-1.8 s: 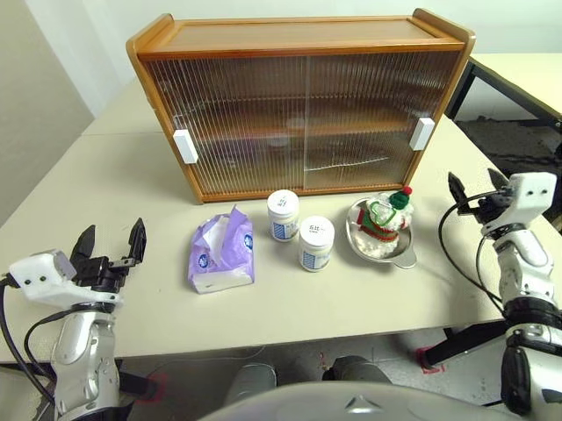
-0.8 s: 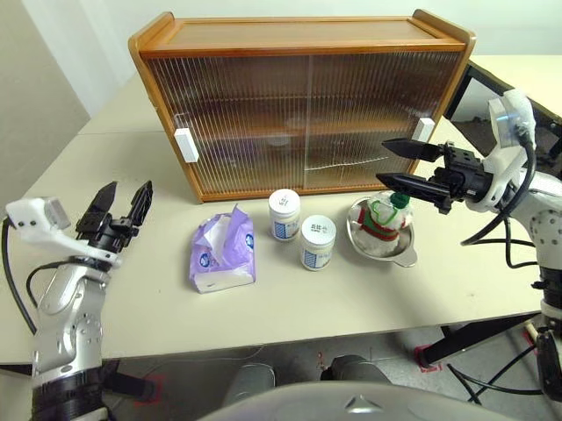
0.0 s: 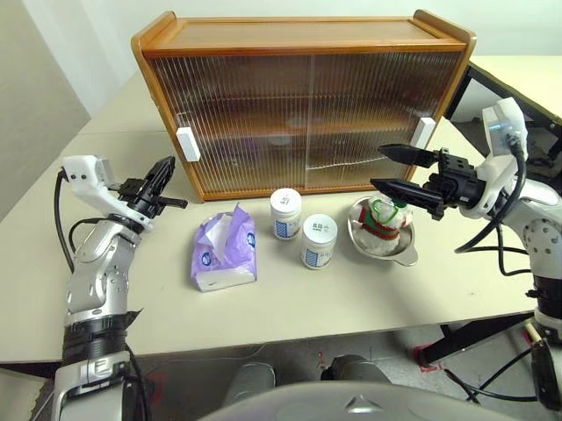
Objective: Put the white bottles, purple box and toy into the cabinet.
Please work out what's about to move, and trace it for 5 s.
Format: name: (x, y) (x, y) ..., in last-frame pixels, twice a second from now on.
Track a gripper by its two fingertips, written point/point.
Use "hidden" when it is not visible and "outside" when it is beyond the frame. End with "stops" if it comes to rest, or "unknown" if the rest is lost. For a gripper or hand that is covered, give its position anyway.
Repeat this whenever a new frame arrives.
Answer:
ribbed glass sliding door with white handle: (241, 122) (247, 121) (264, 121) (297, 119) (323, 118) (325, 118) (328, 118) (340, 117) (356, 115) (360, 115) (366, 116)
left gripper: (170, 157)/(174, 157) (181, 149)/(185, 150) (199, 141)/(203, 143) (230, 138)/(233, 140) (264, 143)/(267, 145) (270, 144)/(273, 146) (264, 137)/(267, 139) (271, 130)/(274, 133) (286, 129)/(289, 131) (268, 132)/(272, 135) (218, 158)/(234, 167)

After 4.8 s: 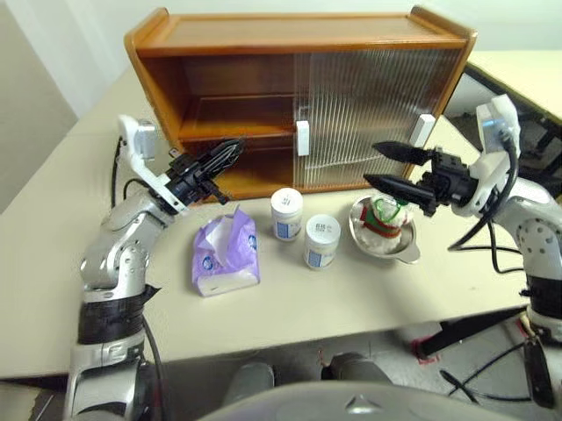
purple tissue pack: (226, 253) (232, 247) (227, 248) (227, 248) (227, 249) (227, 248) (227, 246) (229, 188) (228, 142) (238, 121) (249, 99)
left gripper: (240, 139)/(244, 142) (186, 186)/(220, 205) (185, 237)/(216, 262) (195, 239)/(225, 261) (203, 243)/(232, 263) (207, 247)/(224, 258) (210, 248)/(214, 250) (206, 185)/(210, 187) (204, 136)/(208, 138) (217, 113)/(221, 115) (231, 89)/(234, 91)
right gripper: (364, 176)/(371, 146) (357, 178)/(363, 147) (357, 177)/(363, 146) (357, 175)/(363, 143) (356, 173)/(362, 141) (355, 171)/(361, 139) (353, 168)/(360, 136) stops

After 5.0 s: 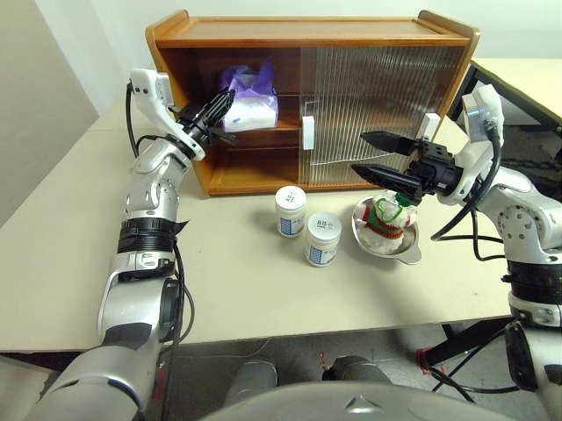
purple tissue pack: (249, 99) (249, 103) (250, 106) (249, 105) (246, 102) (242, 99) (237, 97) (232, 96) stops
left gripper: (231, 89)/(234, 91) (227, 87)/(243, 95) (222, 83)/(254, 98) (238, 106)/(263, 117) (243, 111)/(257, 117) (248, 117)/(252, 118) (252, 115)/(258, 118) (259, 115)/(270, 121) (237, 172)/(261, 197) (249, 198)/(268, 225) (268, 195)/(286, 221)

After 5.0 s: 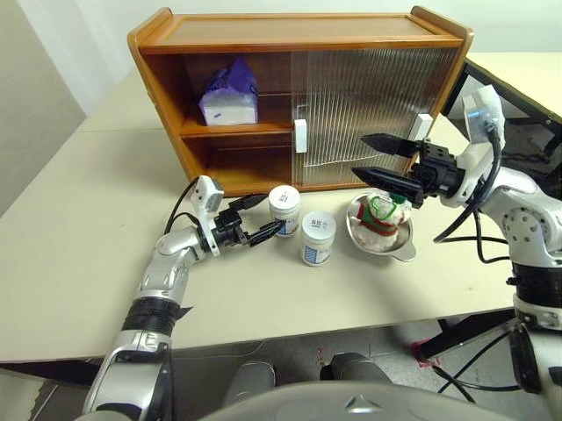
white bottle with blue label: (285, 210) (283, 211) (283, 211) (283, 211) (263, 188) (251, 168) (244, 164) (251, 159) (257, 159) stops
left gripper: (268, 195)/(286, 221) (271, 195)/(290, 221) (276, 200)/(294, 227) (278, 204)/(291, 225) (257, 184)/(273, 200) (244, 164)/(263, 177) (235, 162)/(256, 170) (241, 159)/(263, 165) (240, 156)/(273, 160) (226, 164)/(259, 168) (234, 163)/(237, 163)

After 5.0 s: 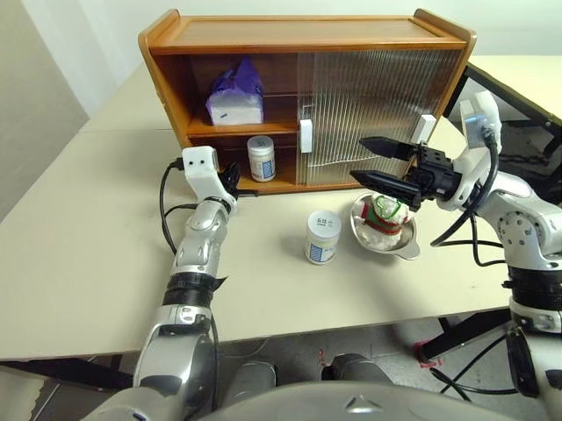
white bottle with blue label: (262, 159) (262, 159) (263, 159) (278, 157) stops
white bottle with blue label: (322, 237) (322, 237) (322, 237) (322, 237) (322, 237) (322, 237) (322, 237) (320, 237) (317, 235) (315, 232) (281, 208)
left gripper: (234, 163)/(237, 163) (237, 168)/(241, 168) (246, 162)/(249, 162) (260, 158)/(263, 158) (256, 160)/(261, 160) (251, 180)/(279, 198) (278, 214)/(291, 249) (302, 219)/(310, 257) (307, 221)/(315, 254) (309, 222)/(318, 250) (276, 203)/(291, 223)

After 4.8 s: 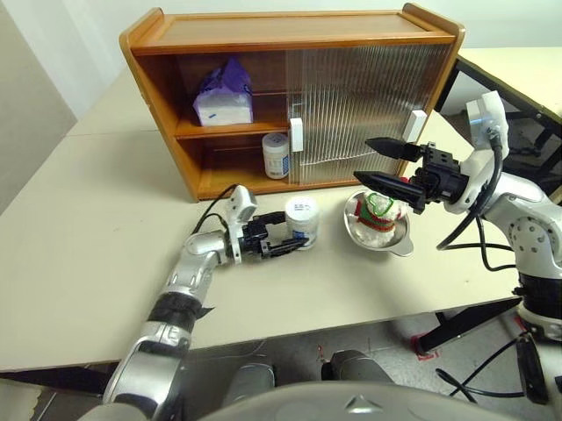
ribbed glass sliding door with white handle: (357, 112) (357, 112) (357, 112) (357, 112) (357, 112) (357, 112) (357, 112) (357, 112) (354, 112) (352, 112) (342, 113)
white bottle with blue label: (302, 223) (250, 187) (238, 168) (237, 160) stops
left gripper: (297, 215)/(309, 239) (244, 186)/(263, 199) (228, 168)/(252, 175) (228, 163)/(251, 168) (225, 163)/(251, 167) (221, 163)/(251, 165) (218, 164)/(251, 165) (285, 159)/(297, 161) (317, 136)/(321, 138) (316, 125)/(320, 126) (298, 130)/(302, 131)
right gripper: (353, 173)/(364, 141) (353, 174)/(364, 142) (357, 177)/(368, 146) (357, 177)/(369, 146) (356, 177)/(368, 146) (355, 177)/(366, 146) (354, 177)/(365, 146) (362, 180)/(375, 150) (366, 180)/(380, 150) (368, 182)/(382, 153) (369, 184)/(383, 155)

